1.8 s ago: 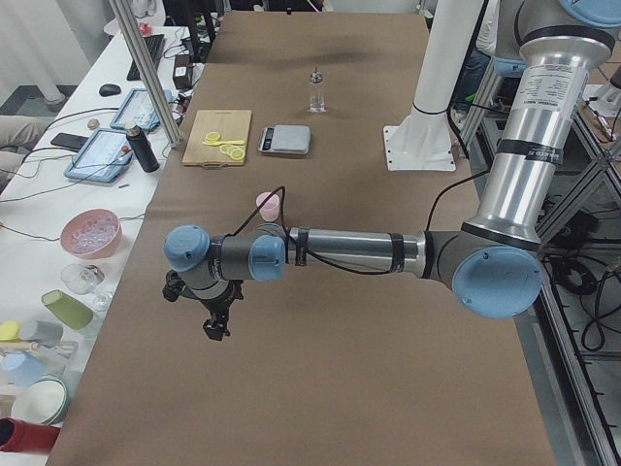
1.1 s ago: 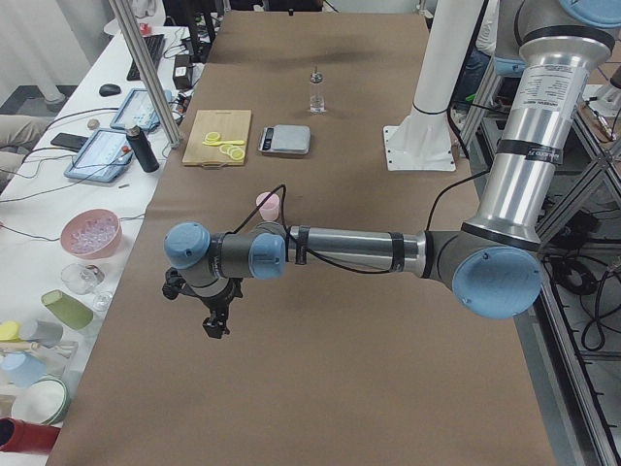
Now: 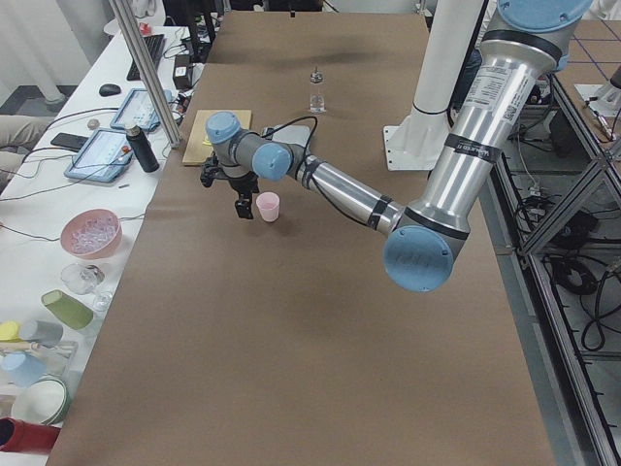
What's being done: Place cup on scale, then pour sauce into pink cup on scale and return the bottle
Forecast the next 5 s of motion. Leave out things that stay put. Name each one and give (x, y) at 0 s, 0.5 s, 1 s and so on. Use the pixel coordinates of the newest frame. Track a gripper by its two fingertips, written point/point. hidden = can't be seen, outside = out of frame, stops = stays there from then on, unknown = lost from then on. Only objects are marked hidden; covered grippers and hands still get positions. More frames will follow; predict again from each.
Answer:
pink cup: (269, 207) (269, 207) (269, 207) (269, 207) (269, 207) (269, 205) (270, 203) (267, 190) (268, 169) (276, 146) (283, 127)
robot's left gripper: (249, 220)/(255, 196) (262, 206)/(267, 185) (262, 212)/(267, 194) (261, 214)/(265, 200) (262, 217)/(265, 203) (264, 215)/(267, 204) (267, 212)/(268, 207) (266, 201)/(266, 200) (262, 168)/(262, 168) (275, 143)/(275, 143) (285, 131)/(285, 131)

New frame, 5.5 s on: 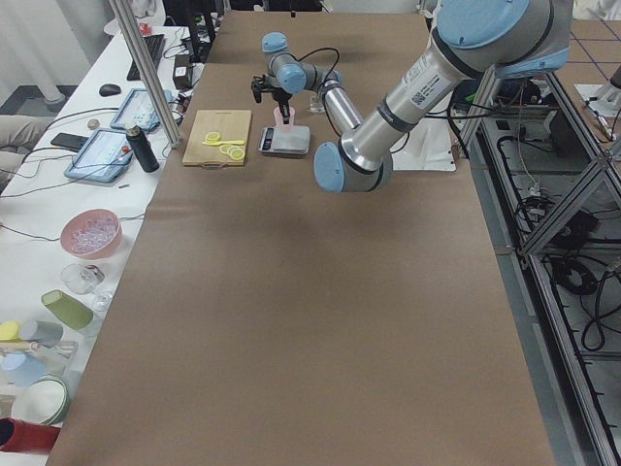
robot's left gripper: (286, 125)/(286, 124) (289, 127)/(289, 127) (289, 129)/(289, 129) (287, 136)/(285, 125) (288, 139)/(288, 121) (276, 150)/(278, 130) (255, 166)/(262, 144) (244, 180)/(254, 158) (239, 194)/(252, 172) stops
robot's right gripper: (293, 17)/(290, 8) (293, 17)/(291, 8) (293, 17)/(291, 8) (292, 17)/(290, 8) (291, 16)/(289, 8) (288, 17)/(284, 8) (291, 17)/(285, 10) (297, 20)/(287, 15) (303, 29)/(290, 24) (306, 39)/(292, 34) (308, 47)/(294, 42)

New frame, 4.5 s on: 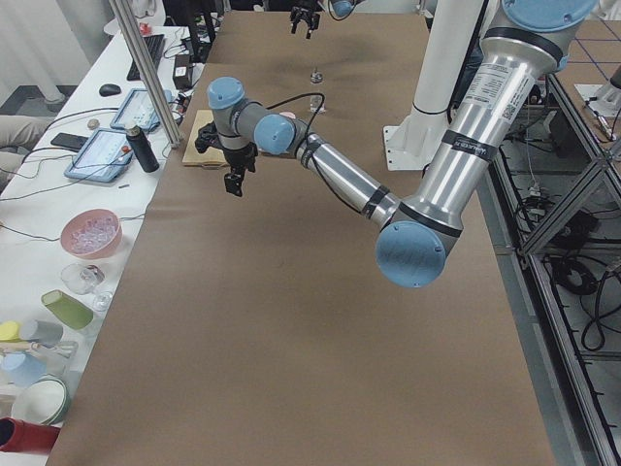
robot's right gripper: (306, 39)/(292, 33) (308, 47)/(294, 42) (312, 50)/(296, 45) (320, 61)/(304, 57) (327, 72)/(311, 68) (332, 83)/(315, 78) (331, 89)/(315, 83) (329, 92)/(313, 87) (328, 94)/(312, 88) (324, 99)/(309, 93) (322, 98)/(307, 92)

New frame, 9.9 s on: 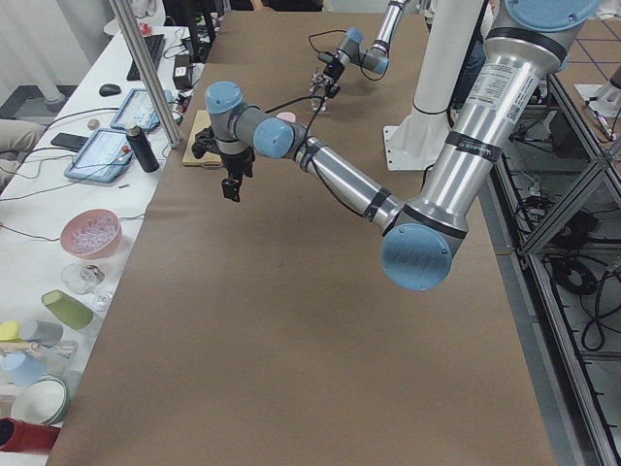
clear glass sauce bottle: (316, 93) (311, 85) (306, 77) (300, 73) (295, 72) (290, 72) (286, 72) (282, 74) (282, 81) (282, 86) (280, 88)
robot's left gripper: (237, 201)/(249, 178) (235, 201)/(248, 178) (231, 212)/(246, 190) (228, 233)/(247, 211) (228, 247)/(248, 224) (229, 253)/(249, 229) (231, 258)/(251, 234) (231, 262)/(251, 237) stops
robot's right gripper: (319, 104)/(309, 98) (313, 97)/(303, 91) (304, 89)/(295, 81) (299, 86)/(289, 76) (292, 88)/(282, 78) (287, 88)/(277, 76) (283, 83)/(272, 71) (282, 84)/(271, 73) (283, 88)/(272, 78) (282, 94)/(272, 83) (281, 93)/(270, 83)

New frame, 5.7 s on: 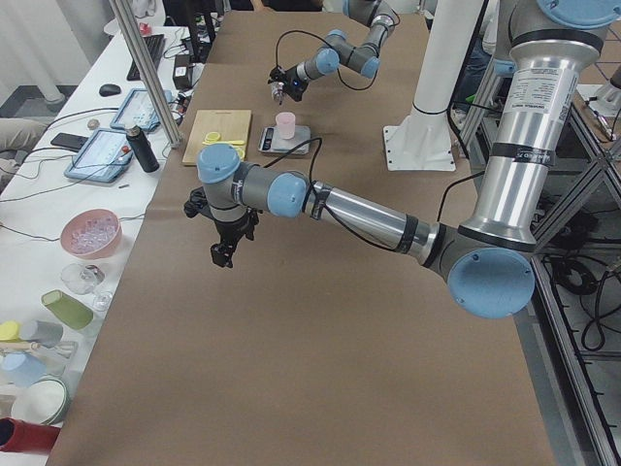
clear glass sauce bottle: (278, 91) (277, 91) (277, 90) (276, 91) (275, 92) (275, 92) (277, 91) (279, 91) (283, 84) (288, 78) (292, 74)
robot's left gripper: (229, 265)/(249, 240) (230, 266)/(249, 241) (229, 268)/(249, 243) (229, 269)/(249, 244) (229, 269)/(249, 244) (229, 270)/(249, 245) (227, 268)/(247, 242) (224, 265)/(244, 240) (221, 263)/(242, 238) stops
robot's right gripper: (279, 92)/(268, 83) (277, 89)/(266, 80) (277, 87)/(266, 78) (277, 88)/(266, 79) (276, 89)/(265, 80) (275, 88)/(265, 80) (277, 86)/(266, 77) (279, 93)/(268, 83) (282, 97)/(273, 85) (287, 89)/(279, 77) (290, 87)/(283, 77)

